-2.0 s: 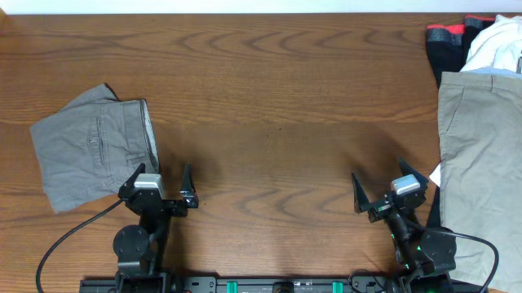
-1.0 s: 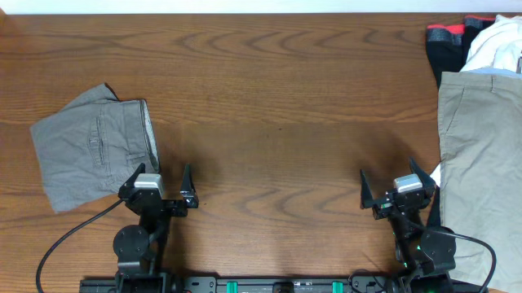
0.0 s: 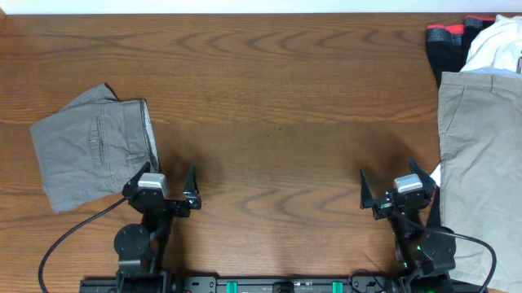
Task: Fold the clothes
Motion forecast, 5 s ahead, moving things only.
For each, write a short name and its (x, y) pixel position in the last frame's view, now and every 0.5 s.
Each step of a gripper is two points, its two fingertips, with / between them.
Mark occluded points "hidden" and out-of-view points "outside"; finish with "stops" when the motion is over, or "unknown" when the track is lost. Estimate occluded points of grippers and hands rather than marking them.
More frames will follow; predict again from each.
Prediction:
khaki shorts: (483, 175) (483, 175) (483, 175) (483, 175) (483, 175) (483, 175) (483, 177) (445, 142) (377, 142) (360, 152) (360, 152)
white t-shirt with green print: (498, 49) (498, 49) (498, 49) (498, 49) (498, 49) (498, 49) (499, 50) (498, 69) (424, 102) (414, 118) (414, 118)
black garment with red trim: (471, 130) (471, 130) (471, 130) (471, 130) (471, 130) (471, 130) (471, 130) (469, 126) (436, 118) (430, 116) (430, 116)
robot's left gripper: (150, 166)/(192, 170) (169, 164)/(208, 172) (183, 94)/(224, 102) (234, 75)/(269, 95) (229, 92)/(265, 106) (231, 93)/(262, 105) (233, 94)/(258, 104) (217, 96)/(248, 105) (182, 91)/(221, 99) (199, 101)/(234, 109) (222, 106)/(253, 113)
robot's right gripper: (362, 170)/(406, 159) (359, 168)/(401, 155) (361, 143)/(403, 138) (373, 114)/(412, 122) (426, 75)/(459, 94) (438, 96)/(453, 104) (451, 90)/(451, 90) (402, 27)/(402, 27) (261, 82)/(263, 81) (286, 86)/(312, 77) (361, 76)/(390, 78)

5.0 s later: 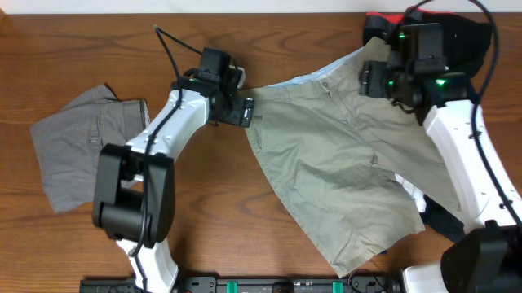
khaki shorts: (360, 152) (360, 152) (350, 153) (339, 153) (335, 154) (334, 154) (322, 159) (316, 159) (319, 157) (345, 142) (380, 127)
white t-shirt with green print: (414, 118) (414, 118) (404, 118) (394, 118) (391, 118) (390, 118) (400, 122) (391, 122) (394, 124) (416, 136) (446, 151)
black garment with red trim: (430, 116) (430, 116) (423, 116) (416, 116) (414, 116) (414, 116) (432, 126) (434, 128) (436, 128) (448, 141) (458, 168)
robot's left gripper: (222, 106)/(253, 113) (255, 114)/(262, 117) (232, 120)/(233, 120) (227, 121)/(227, 121) (221, 121)/(221, 122) (220, 121)/(221, 121) (203, 120)/(204, 120) (196, 120)/(197, 120) (197, 117)/(201, 117) (197, 118)/(199, 118) (224, 89)/(244, 92)
robot's right gripper: (361, 76)/(390, 78) (366, 78)/(396, 83) (404, 69)/(412, 72) (398, 86)/(399, 86) (413, 70)/(414, 71) (405, 82)/(405, 82) (502, 125)/(502, 125) (471, 79)/(472, 79) (378, 79)/(378, 79) (448, 95)/(448, 95) (492, 117)/(492, 117)

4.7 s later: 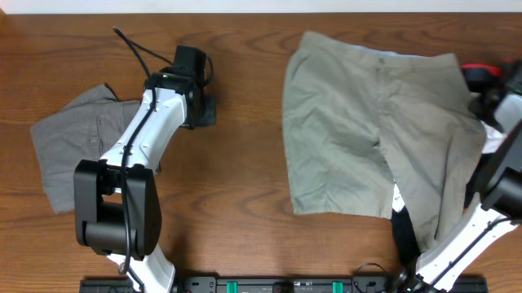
khaki shorts: (379, 127) (381, 126) (382, 126) (366, 130) (336, 131) (306, 131) (297, 131) (297, 131) (302, 135) (308, 141) (313, 146)
white t-shirt with green print: (445, 151) (447, 151) (449, 151) (451, 144) (447, 138) (440, 136) (440, 135) (444, 137) (452, 144) (460, 153) (468, 162)
black garment with red trim: (457, 167) (459, 169) (461, 171) (458, 173) (454, 176) (450, 177) (450, 177) (450, 177) (456, 178) (462, 181) (468, 183)
robot's left gripper: (197, 114)/(205, 114) (258, 84)/(277, 89) (281, 98)/(298, 103) (288, 109)/(288, 109) (210, 111)/(211, 111) (191, 113)/(193, 113) (158, 91)/(186, 83) (162, 91)/(190, 83) (163, 92)/(191, 84) (167, 91)/(194, 83) (189, 89)/(217, 85)
robot's right gripper: (493, 114)/(493, 114) (487, 117)/(487, 117) (483, 120)/(483, 120) (481, 121)/(481, 121) (480, 114)/(480, 114) (475, 113)/(478, 116) (492, 99)/(496, 105) (415, 164)/(415, 164) (470, 196)/(470, 196) (491, 143)/(492, 145) (443, 158)/(443, 158)

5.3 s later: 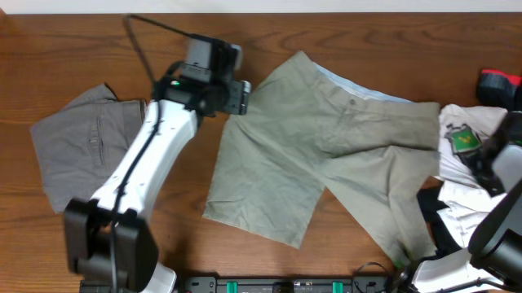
khaki shorts: (326, 152) (327, 153) (325, 153) (306, 149) (288, 146) (277, 145) stops
white t-shirt with green print: (480, 171) (480, 171) (480, 170) (469, 167) (466, 165) (469, 167) (469, 167) (474, 171) (489, 184) (495, 185) (497, 182)
black garment with red trim: (477, 186) (478, 186) (477, 187) (470, 189) (465, 191) (463, 191) (463, 191) (463, 191) (463, 191) (466, 191) (470, 191)
robot's left gripper: (221, 87)/(248, 94) (244, 84)/(268, 96) (260, 102)/(261, 103) (227, 100)/(228, 100) (210, 101)/(211, 101) (204, 101)/(208, 101) (193, 99)/(211, 99) (197, 101)/(215, 100) (197, 101)/(215, 101) (198, 101)/(216, 101) (196, 92)/(215, 92)
robot's right gripper: (492, 181)/(492, 181) (498, 166)/(498, 166) (463, 150)/(472, 161) (437, 146)/(437, 146) (512, 171)/(512, 171) (517, 121)/outside (406, 126)/(438, 138) (469, 160)/(472, 162) outside (449, 123)/(470, 139) (419, 190)/(439, 203)

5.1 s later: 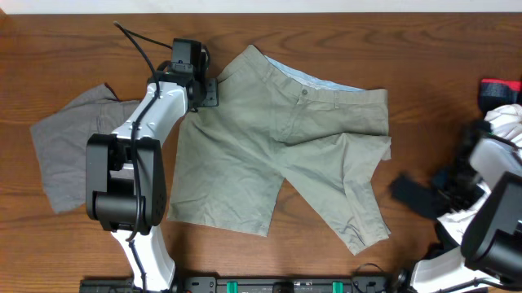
khaki shorts: (277, 145) (277, 145) (277, 145) (277, 145) (277, 145) (277, 145) (277, 145) (277, 145) (282, 141) (290, 133) (290, 133)
white t-shirt with green print: (498, 181) (509, 173) (507, 183) stops
black garment with red trim: (471, 190) (486, 190) stops
robot's left gripper: (195, 91)/(215, 91) (195, 88)/(215, 88) (194, 91)/(216, 91) (202, 83)/(227, 85) (206, 91)/(229, 95) (208, 94)/(232, 99) (208, 94)/(232, 98) (208, 95)/(232, 99) (208, 97)/(231, 101) (208, 97)/(231, 101) (207, 103)/(231, 107)
robot's right gripper: (452, 206)/(459, 212) outside (520, 133)/outside (409, 107)/(432, 119) (398, 116)/(421, 125) (373, 113)/(394, 121) (365, 99)/(382, 103) (373, 104)/(392, 111) (372, 71)/(372, 71) (372, 17)/(381, 20) (375, 72)/(392, 80)

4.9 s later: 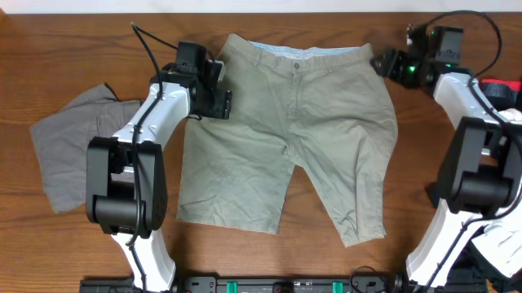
khaki shorts: (290, 133) (290, 133) (287, 125) (283, 116) stops
robot's left gripper: (207, 103)/(231, 107) (207, 104)/(231, 108) (207, 103)/(231, 107) (207, 108)/(230, 112) (207, 109)/(230, 113) (207, 105)/(231, 108) (208, 113)/(231, 116) (207, 122)/(231, 124) stops
robot's right gripper: (372, 65)/(388, 72) (375, 98)/(389, 103) (362, 56)/(362, 56) (366, 38)/(380, 46) (396, 84)/(417, 96) (380, 141)/(389, 144) (407, 140)/(408, 140) (393, 131)/(409, 137) (379, 137)/(393, 142) (379, 143)/(390, 147) (393, 149)/(395, 149)

